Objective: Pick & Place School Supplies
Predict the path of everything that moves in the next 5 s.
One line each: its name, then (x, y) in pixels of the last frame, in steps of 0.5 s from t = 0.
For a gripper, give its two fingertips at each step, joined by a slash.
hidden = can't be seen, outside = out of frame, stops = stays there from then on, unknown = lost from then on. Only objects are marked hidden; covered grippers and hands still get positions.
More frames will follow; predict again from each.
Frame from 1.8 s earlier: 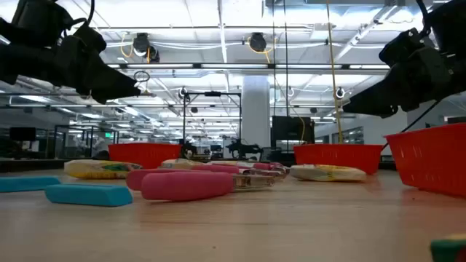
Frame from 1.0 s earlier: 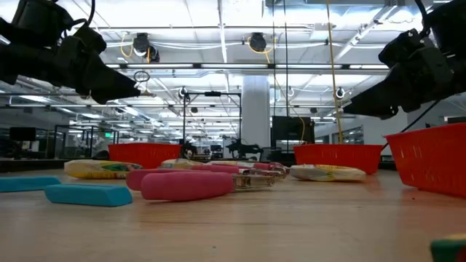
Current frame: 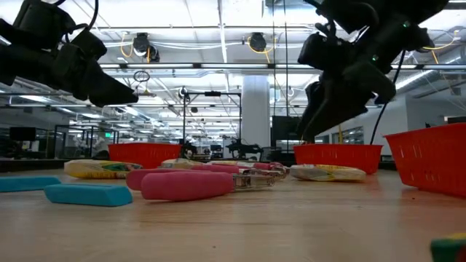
yellow crayon box: (328, 172) (328, 172) (323, 167) (328, 170) (319, 139) (306, 98) (325, 128) hidden hidden hidden hidden
robot's right gripper: (303, 142)/(296, 140) (325, 161)/(314, 160) (318, 177)/(309, 174) (308, 190)/(303, 187) (290, 161)/(289, 159) (290, 106)/(290, 104) (315, 143)/(315, 142) (323, 155)/(324, 149) (303, 119)/(299, 118) (366, 23)/(322, 64) outside/(356, 122)

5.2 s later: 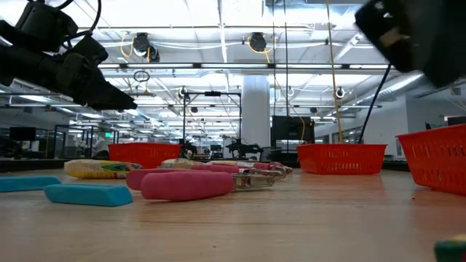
yellow crayon box: (454, 252) (454, 252) (439, 242) (431, 231) (310, 54) (307, 49) (328, 101) (325, 135) (325, 141) hidden hidden
robot's right gripper: outside/(416, 95) outside outside outside (293, 47)/(283, 48) (306, 65)/(304, 64) (330, 112)/(329, 110) (330, 143)/(330, 142) (331, 151)/(331, 149) (312, 126)/(315, 124) (253, 117)/(256, 118)

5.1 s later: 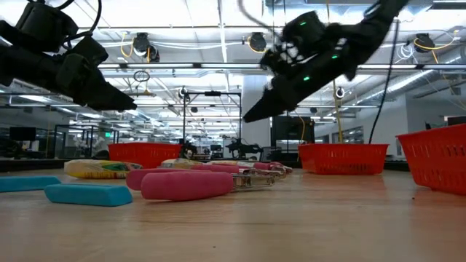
yellow crayon box: (232, 165) (232, 165) (232, 165) (232, 165) (231, 165) (227, 163) (249, 130) (276, 93) (322, 125) hidden hidden
robot's right gripper: (241, 126)/(245, 125) (221, 144)/(226, 143) (225, 156)/(229, 155) (232, 160)/(236, 160) (236, 179)/(240, 177) (233, 180)/(234, 178) (218, 127)/(219, 126) (265, 89)/(266, 88) (337, 139)/(336, 137) (341, 147)/(341, 146) (332, 141)/(333, 138)

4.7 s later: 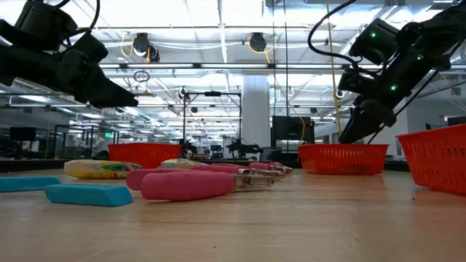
yellow crayon box: (103, 170) (103, 170) (103, 170) (106, 170) (110, 169) (110, 167) (112, 164) (123, 143) (157, 107) (208, 96) (270, 98)
robot's left gripper: (139, 103)/(135, 98) (136, 111)/(130, 102) (131, 122)/(123, 116) (116, 168)/(106, 168) (122, 148)/(113, 150) (112, 172)/(102, 181) (107, 177)/(105, 180) (124, 150)/(123, 154) (146, 115)/(147, 117) (215, 102)/(216, 102) (284, 101)/(285, 100)
robot's right gripper: (340, 148)/(341, 144) (323, 131)/(324, 129) (325, 111)/(321, 111) (345, 92)/(336, 94) (350, 92)/(340, 94) (351, 95)/(341, 96) (351, 96)/(342, 97) (350, 97)/(342, 98) (350, 111)/(343, 111) (340, 97)/(335, 94) (332, 85)/(332, 81)

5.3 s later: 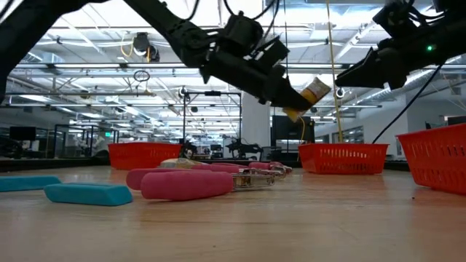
yellow crayon box: (307, 99) (319, 108) (317, 128) hidden hidden hidden hidden hidden hidden hidden hidden
yellow crayon box: (183, 165) (183, 165) (183, 165) (183, 165) (183, 165) (183, 165) (184, 165) (187, 165) (198, 161) (226, 142) (256, 105)
robot's left gripper: (310, 106)/(311, 105) (323, 112)/(325, 111) (323, 116)/(327, 114) (322, 115)/(327, 112) (249, 126)/(247, 126) (201, 136)/(205, 135) (196, 154)/(203, 151) (192, 177)/(200, 178) (203, 174)/(205, 174) (231, 147)/(234, 148) (260, 104)/(262, 102)
robot's right gripper: (335, 87)/(339, 82) (341, 82)/(345, 78) (341, 82)/(345, 78) (340, 81)/(342, 80) (337, 100)/(334, 99) (337, 97)/(333, 96) (337, 98)/(333, 97) (337, 98)/(333, 96) stops

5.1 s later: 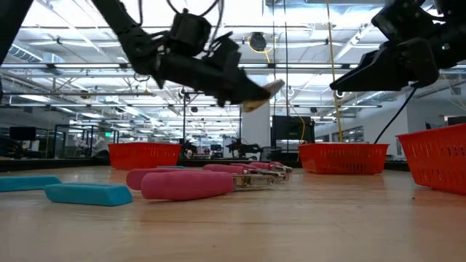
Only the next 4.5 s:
yellow crayon box: (262, 96) (315, 104) (328, 113) (331, 130) hidden hidden hidden hidden hidden hidden
robot's left gripper: (270, 98)/(272, 96) (321, 105)/(323, 103) (334, 112)/(336, 110) (333, 114)/(339, 110) (322, 127)/(328, 123) (278, 110)/(281, 106) (188, 105)/(185, 98) (146, 120)/(143, 115) stops
robot's right gripper: (334, 92)/(331, 91) (333, 90)/(330, 89) (333, 90)/(330, 89) (333, 89)/(330, 88) (334, 89)/(331, 89) (339, 86)/(334, 86) (333, 86)/(327, 90) (250, 131)/(250, 133) (210, 167)/(214, 163) (220, 176)/(225, 172)

